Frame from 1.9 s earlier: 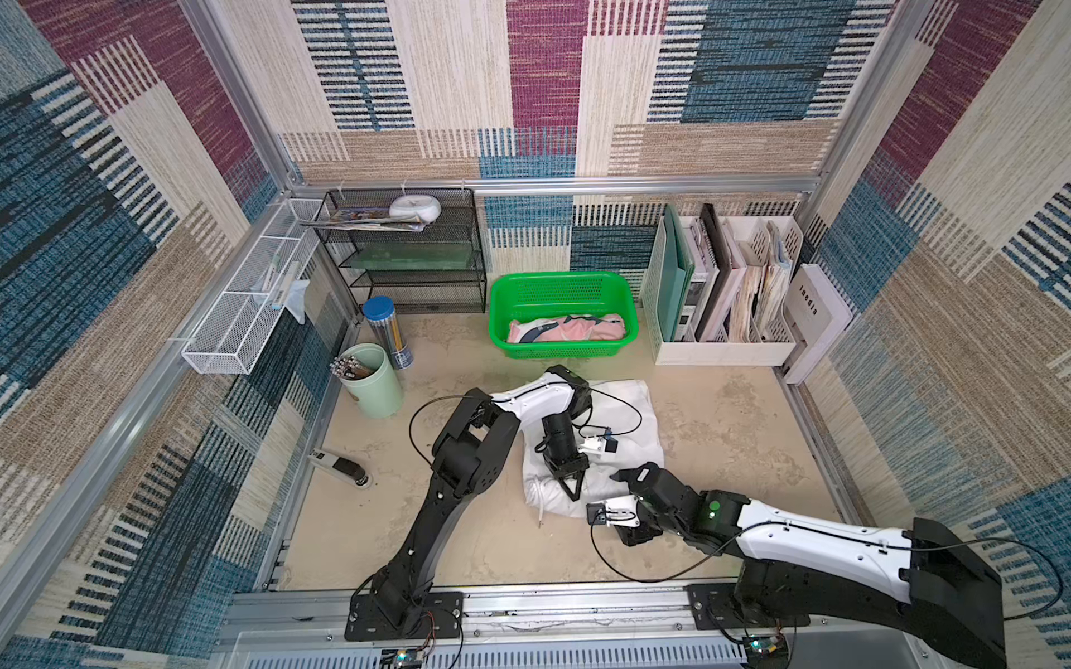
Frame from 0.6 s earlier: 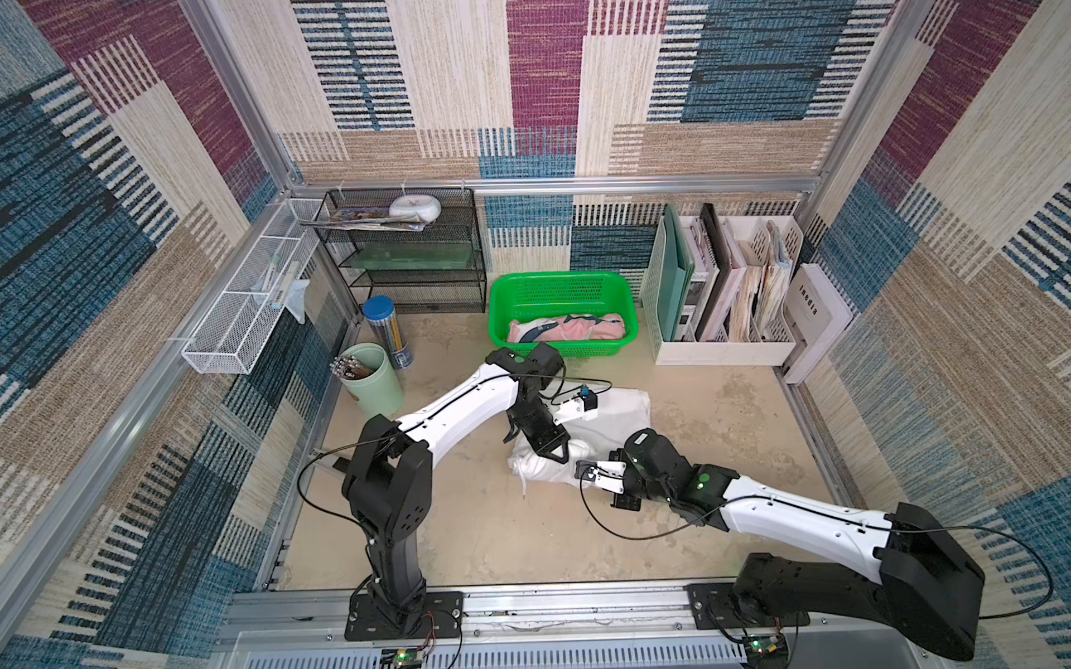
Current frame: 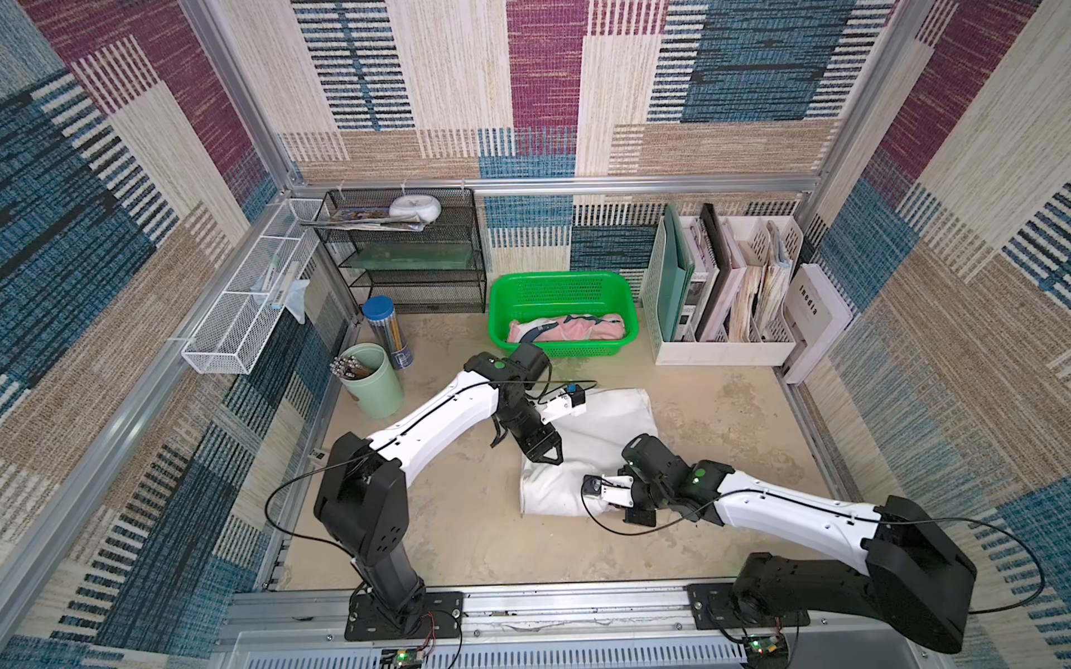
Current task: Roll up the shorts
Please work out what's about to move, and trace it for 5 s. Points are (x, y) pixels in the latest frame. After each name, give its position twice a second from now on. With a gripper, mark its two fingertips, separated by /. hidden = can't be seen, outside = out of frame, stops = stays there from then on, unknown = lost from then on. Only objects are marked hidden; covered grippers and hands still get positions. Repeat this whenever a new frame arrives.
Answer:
white shorts: (589, 453) (587, 448) (586, 445) (586, 445) (586, 445) (586, 445) (584, 452) (582, 458) (576, 472) stops
robot's left gripper: (551, 448)/(560, 462) (526, 418)/(552, 461) (552, 455)/(563, 506) (563, 459)/(566, 506) (565, 465)/(567, 499) (566, 477)/(566, 487) (563, 478)/(563, 479) (558, 469)/(559, 473) (565, 496)/(566, 498) (566, 509)/(568, 511) (566, 510)/(567, 511)
robot's right gripper: (609, 501)/(609, 498) (607, 488)/(607, 485) (603, 486)/(603, 483) (602, 490)/(602, 488) (601, 491)/(601, 489) (604, 481)/(609, 469) (623, 446)/(649, 415) (633, 434)/(661, 400) (619, 474)/(634, 429) (605, 522)/(606, 472) (598, 520)/(599, 475)

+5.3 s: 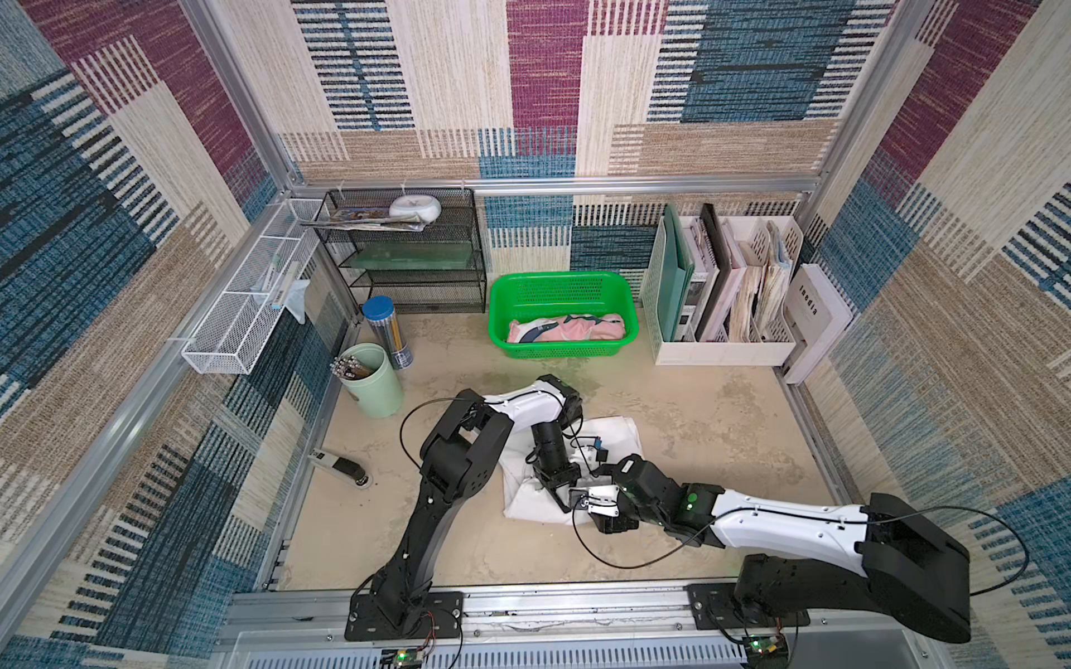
white shorts: (572, 470) (572, 470) (572, 470) (572, 470) (569, 472) (547, 460) stops
robot's left gripper: (565, 510)/(567, 511) (564, 510)/(566, 511) (563, 510)/(564, 511) (563, 509)/(564, 511) (559, 510)/(561, 512) (537, 493)/(558, 515) (527, 474)/(548, 499) (530, 482)/(551, 508) stops
robot's right gripper: (592, 513)/(594, 476) (589, 520)/(591, 476) (588, 518)/(589, 476) (602, 521)/(605, 476) (586, 507)/(588, 484) (569, 480)/(570, 477) (554, 466)/(555, 463) (564, 479)/(565, 475) (581, 506)/(587, 466) (617, 530)/(618, 490) (607, 523)/(609, 486)

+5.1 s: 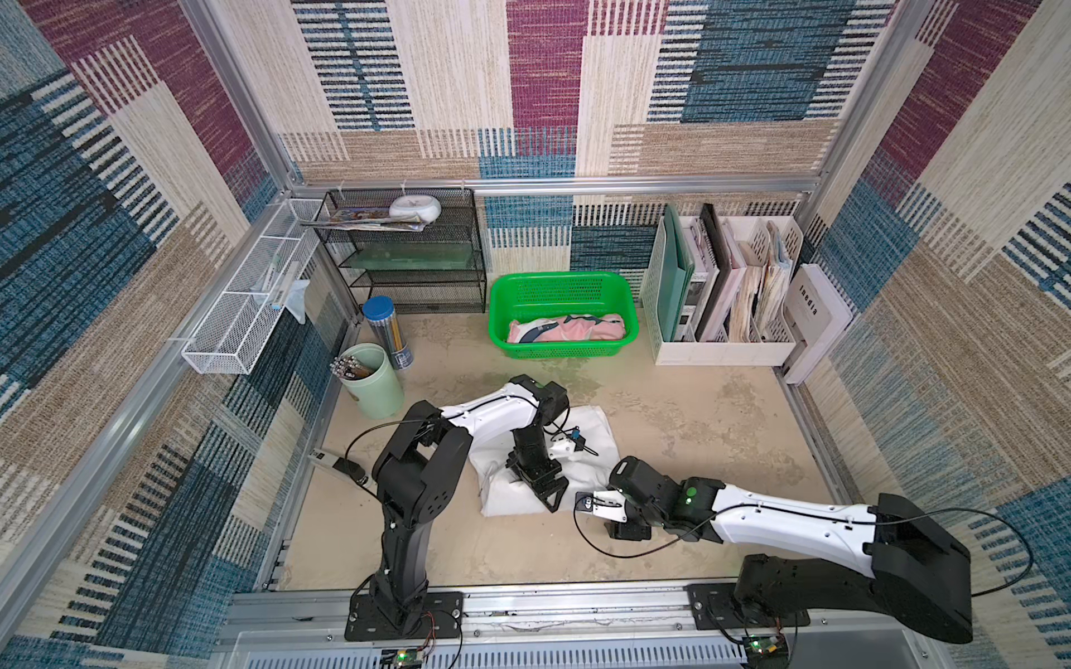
white shorts: (546, 460) (552, 457) (554, 452) (552, 448) (555, 444) (562, 450) (567, 462) stops
robot's left gripper: (532, 486)/(555, 511) (543, 462)/(565, 493) (516, 442)/(540, 483) (535, 451)/(542, 498) (540, 461)/(543, 477) (554, 460)/(555, 464) (563, 490)/(564, 493) stops
robot's right gripper: (607, 522)/(609, 490) (610, 508)/(610, 505) (604, 491)/(604, 489) (597, 483)/(597, 481) (598, 488)/(600, 480) (616, 459)/(629, 430) (611, 495)/(615, 458) (603, 482)/(605, 446) (612, 497)/(612, 458) (602, 516)/(599, 478) (599, 486)/(599, 483)

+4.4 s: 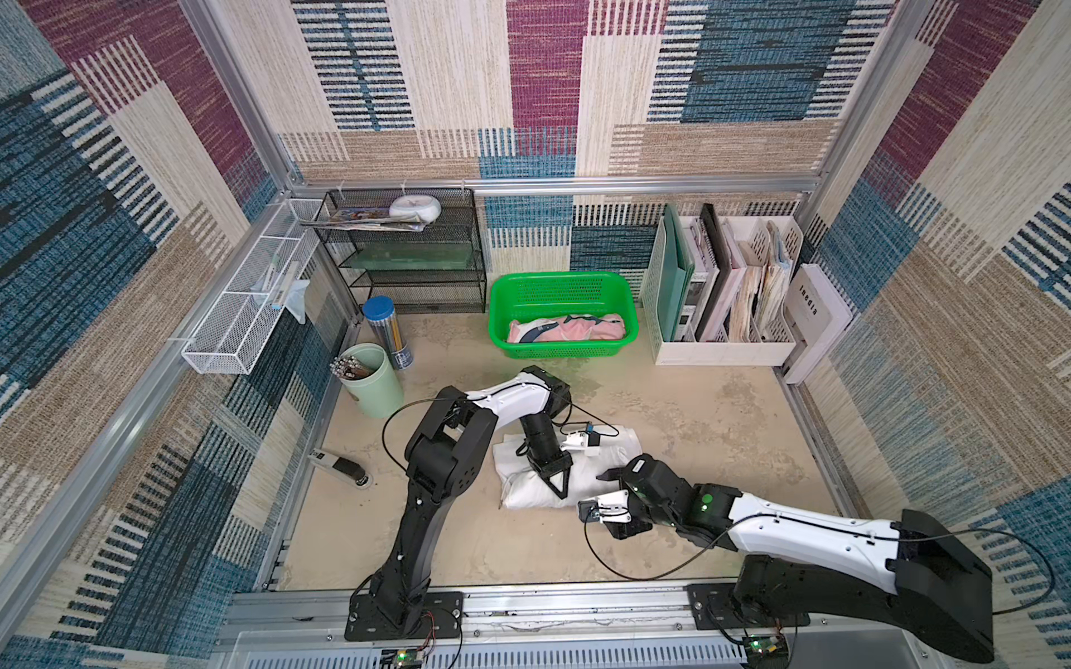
white shorts: (567, 468) (562, 466) (562, 466) (568, 474) (579, 472) (581, 466) (577, 461) (572, 460) (563, 451) (572, 362) (584, 281)
robot's left gripper: (561, 495)/(563, 497) (560, 494)/(565, 499) (545, 460)/(561, 487) (515, 430)/(535, 471) (546, 450)/(550, 497) (553, 475)/(553, 479) (551, 474)/(552, 480) (550, 475)/(551, 481) (536, 473)/(537, 479) (542, 320)/(546, 325) (547, 266)/(550, 271)
robot's right gripper: (602, 515)/(599, 478) (599, 487)/(599, 484) (603, 489)/(603, 486) (598, 482)/(598, 480) (596, 483)/(596, 481) (602, 475)/(606, 454) (621, 486)/(628, 450) (610, 485)/(615, 450) (593, 466)/(593, 461) (596, 339)/(597, 337) (601, 285)/(602, 283)

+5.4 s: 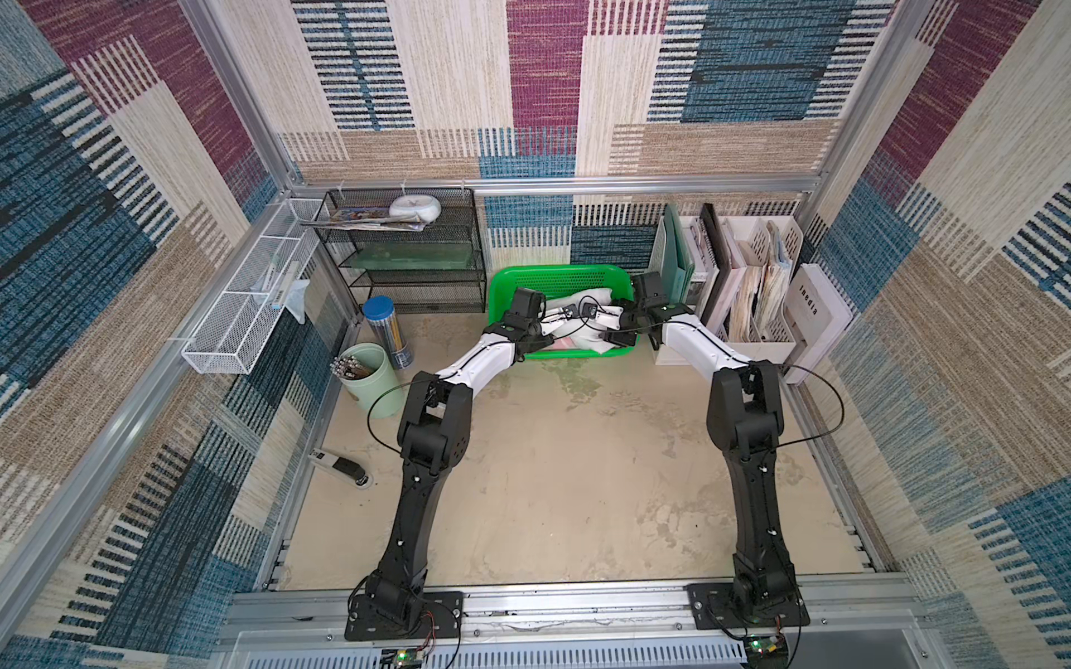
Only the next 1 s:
robot's left gripper: (538, 312)/(548, 336) (523, 259)/(554, 292) (411, 419)/(457, 423)
robot's right gripper: (600, 335)/(605, 312) (601, 271)/(625, 231) (665, 406)/(706, 392)

